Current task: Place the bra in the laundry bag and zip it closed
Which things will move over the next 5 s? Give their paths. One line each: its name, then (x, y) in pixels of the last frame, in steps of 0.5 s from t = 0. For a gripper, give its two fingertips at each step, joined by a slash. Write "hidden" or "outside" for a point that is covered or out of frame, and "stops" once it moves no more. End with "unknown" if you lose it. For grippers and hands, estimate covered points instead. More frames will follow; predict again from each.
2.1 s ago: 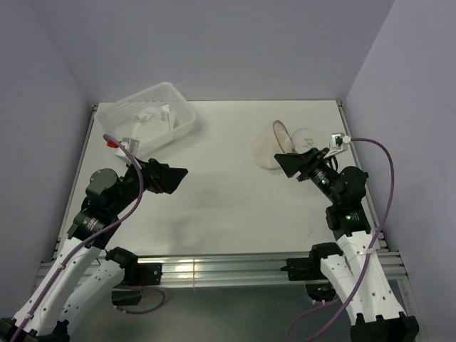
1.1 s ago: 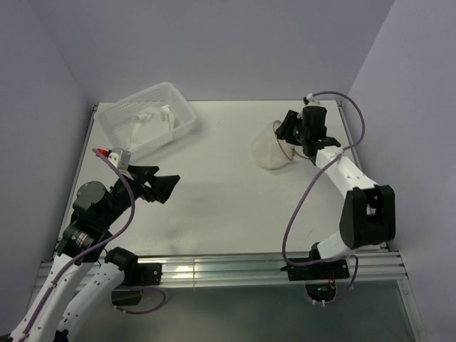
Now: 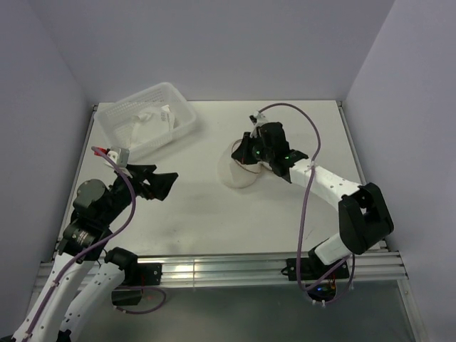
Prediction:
white mesh laundry bag: (246, 164) (193, 194) (177, 198) (175, 202) (172, 207) (171, 208) (175, 201) (185, 187) stops
white bra: (152, 125) (152, 125) (152, 125) (152, 125) (152, 125) (152, 125) (152, 125) (152, 125) (151, 125) (165, 114) (214, 112)
robot's left gripper: (156, 166)/(176, 172) (150, 159)/(173, 156) (143, 143)/(166, 134) (125, 126)/(145, 113) (123, 127)/(141, 115) (126, 129)/(144, 117) (129, 128)/(146, 117) (131, 124)/(149, 113) (145, 115)/(145, 115) (146, 88)/(146, 88) (221, 70)/(221, 70)
robot's right gripper: (232, 155)/(232, 155) (184, 175)/(184, 175) (172, 181)/(184, 178) (184, 170)/(196, 165) (170, 191)/(179, 185) (167, 197)/(171, 194) (180, 180)/(180, 180) (184, 172)/(198, 166) (191, 173)/(205, 166) (193, 158)/(209, 152) (242, 128)/(261, 121)

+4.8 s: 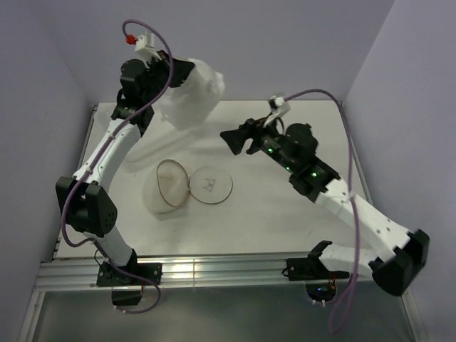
white bra: (191, 94) (262, 150) (263, 151) (265, 149) (265, 149) (273, 156) (276, 185) (280, 200) (271, 177) (266, 165) (263, 178)
robot's left gripper: (192, 64)/(192, 64) (256, 98)/(271, 94) (228, 102)/(246, 97) (190, 136)/(206, 137) (164, 149)/(184, 153) (167, 151)/(188, 155) (170, 148)/(190, 151) (174, 150)/(194, 153) (190, 149)/(210, 150) (209, 157)/(227, 158) (220, 164)/(236, 163)
robot's right gripper: (220, 133)/(238, 127) (260, 146)/(278, 144) (261, 177)/(266, 178) (239, 184)/(254, 180) (242, 178)/(250, 175) (263, 162)/(263, 162) (306, 141)/(306, 141) (281, 165)/(281, 165) (267, 130)/(267, 130) (267, 121)/(267, 121) (266, 141)/(266, 141)

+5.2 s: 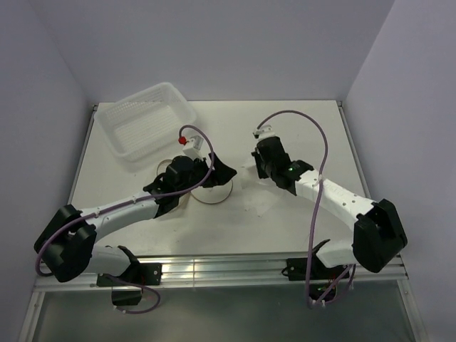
white bra: (261, 187) (260, 189) (260, 187) (260, 185) (260, 185) (259, 181) (255, 173) (249, 164) (246, 171) (241, 175) (235, 179)
robot's left gripper: (220, 172)/(235, 171) (226, 163)/(243, 161) (232, 164)/(250, 162) (239, 163)/(258, 163) (244, 172)/(261, 171) (255, 174)/(255, 174) (253, 149)/(253, 149) (242, 149)/(242, 149) (239, 159)/(240, 159) (242, 164)/(242, 164) (213, 157)/(231, 163)
robot's right gripper: (262, 166)/(262, 166) (254, 181)/(273, 179) (259, 176)/(262, 177) (267, 188)/(269, 189) (268, 185)/(269, 186) (267, 177)/(270, 179) (271, 158)/(288, 158) (262, 165)/(276, 156) (260, 166)/(274, 154) (248, 170)/(254, 161) (242, 166)/(243, 166)

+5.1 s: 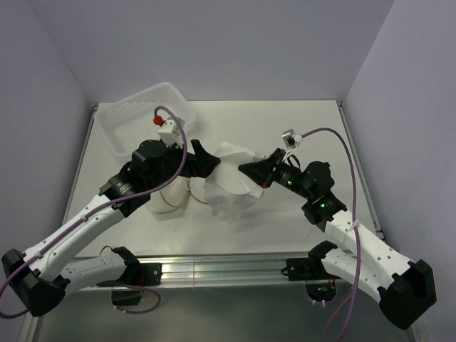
white mesh laundry bag: (185, 187) (185, 187) (185, 187) (183, 187) (182, 187) (181, 186) (175, 199) (196, 193) (204, 187) (204, 183) (202, 191)
white bra: (234, 180) (219, 163) (205, 145) (191, 155) (192, 172) (189, 182) (175, 189) (192, 185) (199, 185) (197, 187) (201, 188)
robot's left gripper: (196, 156)/(218, 158) (151, 172)/(168, 166) (158, 174)/(158, 174) (157, 172)/(157, 172) (161, 170)/(161, 170) (164, 169)/(164, 169) (175, 165)/(175, 165) (183, 170)/(183, 170) (206, 184)/(206, 184) (199, 186)/(199, 186) (190, 184)/(190, 184)
robot's right gripper: (240, 165)/(240, 165) (226, 149)/(227, 149) (216, 135)/(217, 136) (196, 147)/(197, 148) (195, 167)/(196, 168) (194, 177)/(195, 177) (169, 182)/(170, 182) (194, 178)/(195, 178) (208, 174)/(209, 174) (189, 171)/(203, 177) (199, 173)/(218, 178)

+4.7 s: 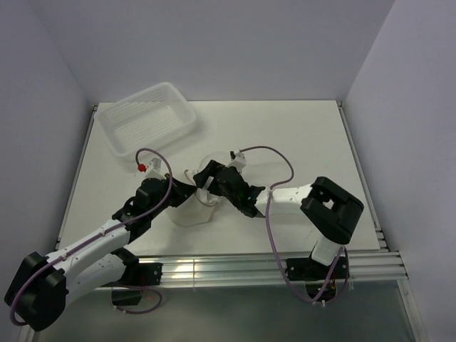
white mesh laundry bag: (202, 192) (202, 191) (202, 190) (203, 189) (210, 179) (217, 159) (216, 155) (219, 170) (219, 180) stops
white bra: (201, 190) (200, 187) (200, 188) (200, 188) (205, 185) (212, 169) (210, 166) (216, 177) hidden hidden (220, 190)
robot's left gripper: (195, 187)/(195, 187) (190, 184)/(190, 184) (190, 187)/(190, 187) (190, 187)/(190, 187) (189, 181)/(189, 181) (187, 162)/(187, 162) (187, 165)/(187, 165) (198, 160)/(198, 160) (206, 169)/(206, 169) (199, 170)/(199, 170) (201, 164)/(201, 164)
robot's right gripper: (195, 176)/(212, 182) (216, 175)/(233, 181) (236, 167)/(247, 169) (238, 167)/(238, 167) (247, 138)/(247, 138) (250, 130)/(250, 130) (238, 139)/(238, 139) (249, 152)/(249, 152) (221, 163)/(221, 163) (231, 161)/(245, 157) (234, 159)/(251, 163)

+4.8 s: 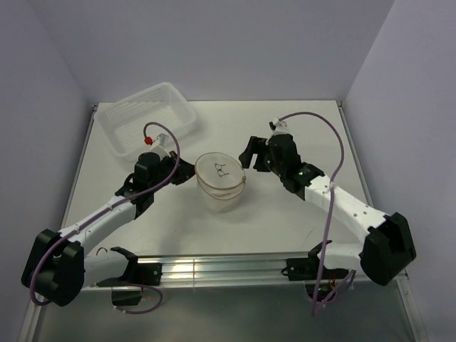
robot's left gripper: (199, 168)/(199, 168) (200, 161)/(201, 161) (179, 147)/(194, 140) (192, 194)/(205, 187) (205, 181)/(205, 181) (212, 173)/(212, 173) (211, 178)/(211, 178) (197, 175)/(208, 172) (224, 185)/(230, 187) (234, 187)/(245, 194) (236, 188)/(243, 193)
robot's right gripper: (239, 157)/(258, 159) (235, 163)/(237, 163) (245, 168)/(245, 168) (240, 168)/(240, 168) (243, 176)/(245, 177) (236, 184)/(249, 191) (238, 181)/(242, 184) (242, 181)/(242, 181) stops

